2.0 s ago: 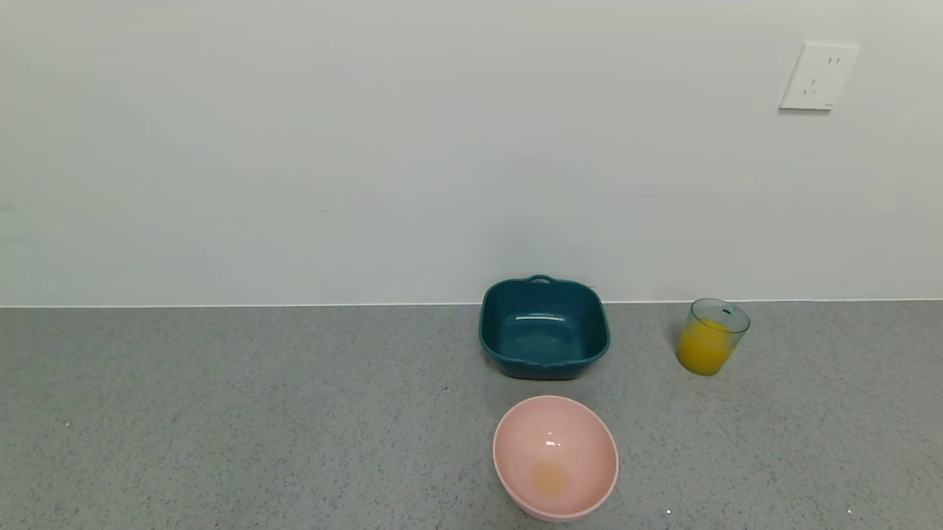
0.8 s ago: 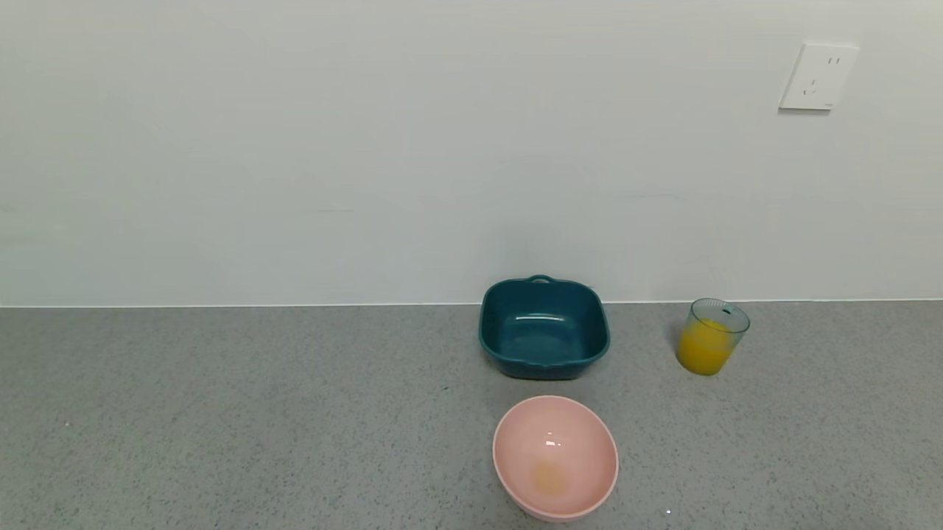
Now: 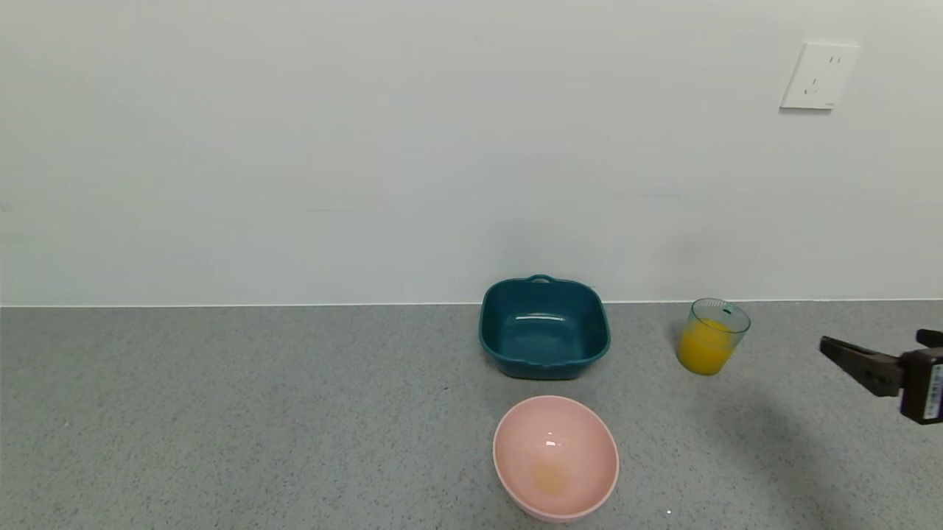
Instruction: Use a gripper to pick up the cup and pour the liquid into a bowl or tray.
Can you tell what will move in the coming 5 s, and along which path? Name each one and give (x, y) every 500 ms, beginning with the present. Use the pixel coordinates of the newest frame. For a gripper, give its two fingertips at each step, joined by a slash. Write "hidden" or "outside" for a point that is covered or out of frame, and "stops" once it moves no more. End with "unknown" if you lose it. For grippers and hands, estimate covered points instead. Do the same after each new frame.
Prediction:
robot's right gripper: (825, 346)/(920, 338) (729, 355)/(808, 354) (693, 361)/(764, 367) (685, 368)/(749, 377) (682, 358)/(743, 370) (677, 348)/(735, 359) (680, 340)/(737, 350) (679, 335)/(735, 344) (681, 329)/(737, 339) stops

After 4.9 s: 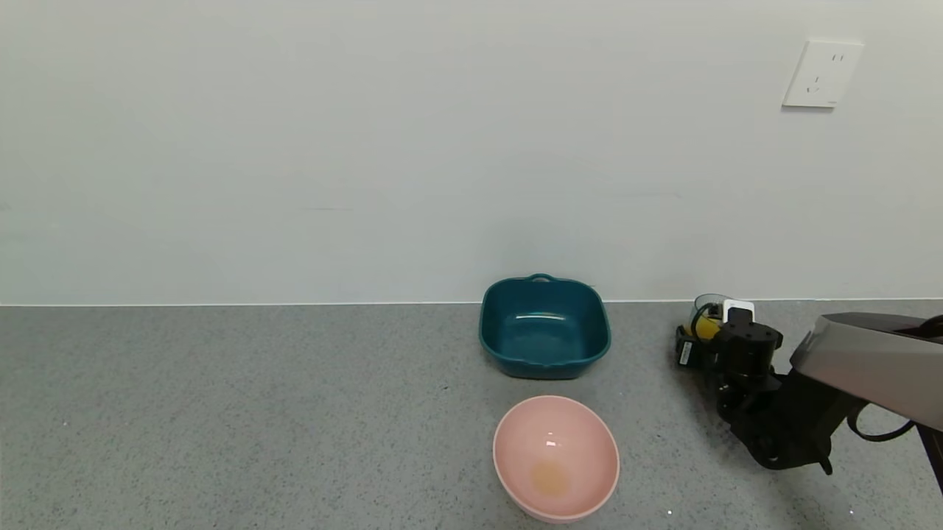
translucent blue cup: (715, 331) (712, 325) (710, 319) (702, 311) (682, 305) (668, 308) (658, 320) (649, 333) (643, 345) (635, 357) (627, 367)
robot's right gripper: (686, 330)/(730, 337) (686, 329)/(731, 337) (683, 323)/(729, 329) (672, 313)/(720, 317) (650, 312)/(702, 311) (634, 320)/(689, 314) (623, 337)/(678, 325) (618, 353)/(672, 335) (615, 368)/(667, 343) (610, 381)/(659, 351) (604, 392)/(650, 359)

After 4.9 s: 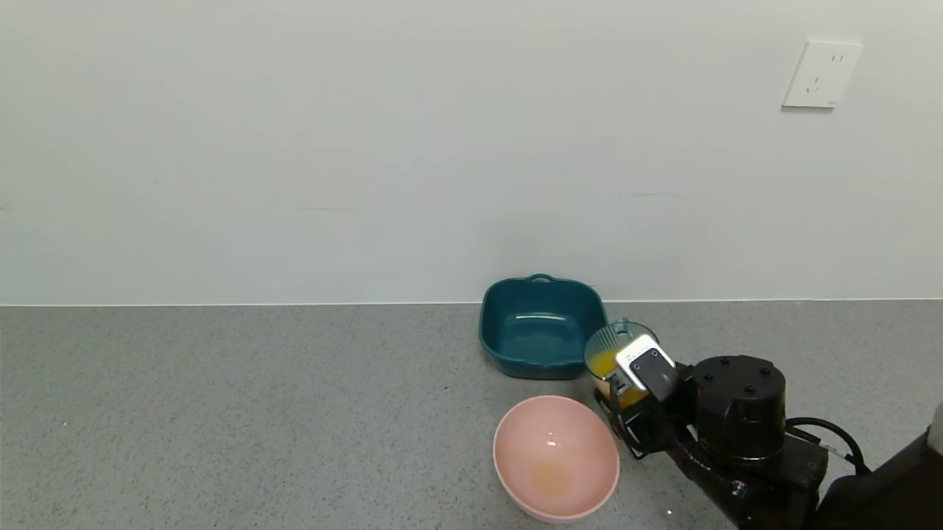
translucent blue cup: (628, 367) (620, 371) (614, 372) (613, 378) (611, 383) (610, 385) (609, 387) (607, 388) (607, 384) (608, 378) (609, 375)
robot's right gripper: (605, 391)/(651, 358) (602, 397)/(645, 360) (603, 401)/(641, 359) (607, 405)/(637, 358) (616, 409)/(642, 360) (618, 411)/(641, 362) (619, 412)/(637, 361) (621, 410)/(635, 359) (623, 405)/(634, 353) (626, 396)/(635, 344) (629, 385)/(634, 334)

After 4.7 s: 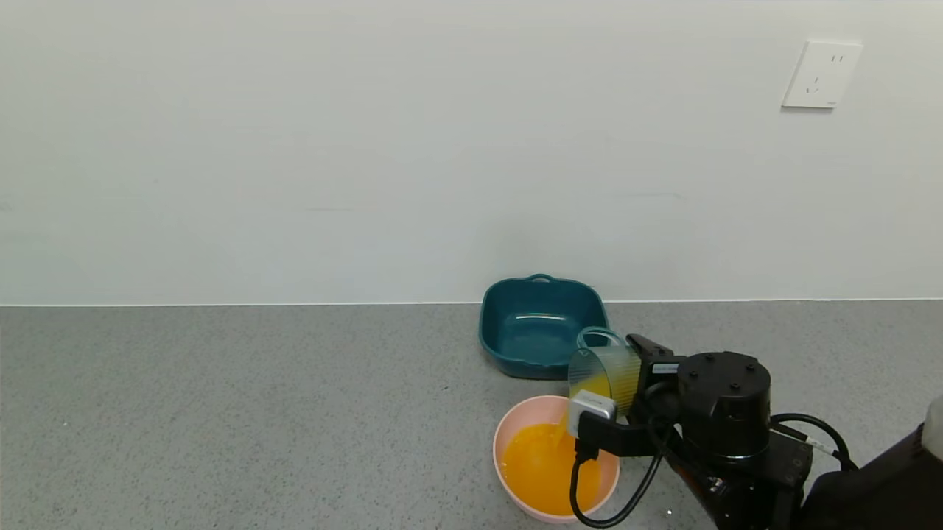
translucent blue cup: (609, 375) (609, 375) (610, 374) (610, 374) (608, 374) (604, 377) (605, 376) (605, 376) (610, 368) (622, 350) (642, 327)
robot's right gripper: (627, 391)/(634, 339) (631, 384)/(634, 333) (630, 382)/(627, 331) (631, 380)/(621, 331) (631, 377)/(616, 330) (628, 378)/(613, 332) (629, 378)/(613, 331) (629, 378)/(613, 332) (634, 372)/(621, 324) (638, 366)/(648, 313) (636, 355)/(677, 309)

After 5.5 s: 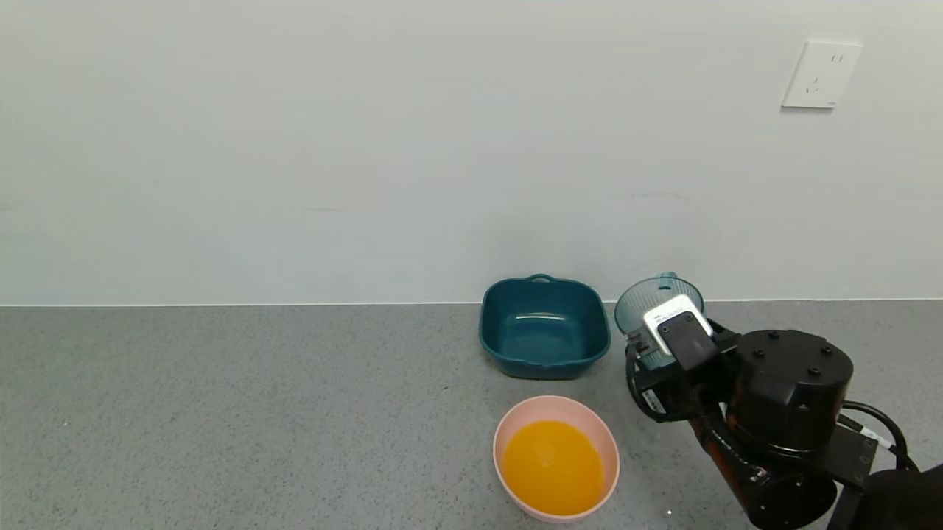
translucent blue cup: (663, 324) (703, 317) (712, 314) (722, 310) (725, 311) (713, 319) (704, 328) stops
robot's right gripper: (637, 348)/(695, 320) (664, 330)/(729, 322) (668, 324)/(728, 326) (685, 317)/(738, 323) (695, 315)/(743, 321) (688, 322)/(734, 327) (680, 329)/(724, 333) (678, 332)/(722, 336) stops

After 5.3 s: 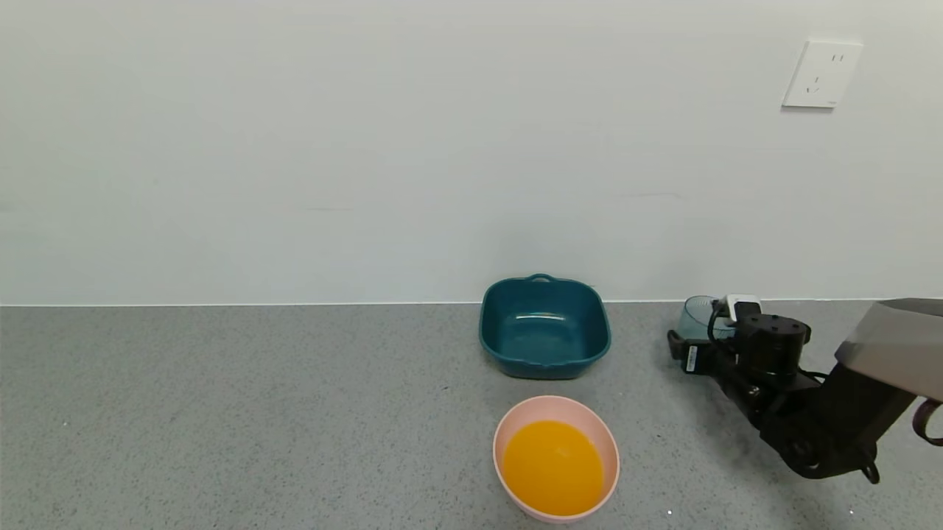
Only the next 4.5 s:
robot's right gripper: (674, 334)/(730, 337) (703, 322)/(769, 322) (767, 343)/(852, 337) (912, 409)/outside outside outside outside outside outside outside

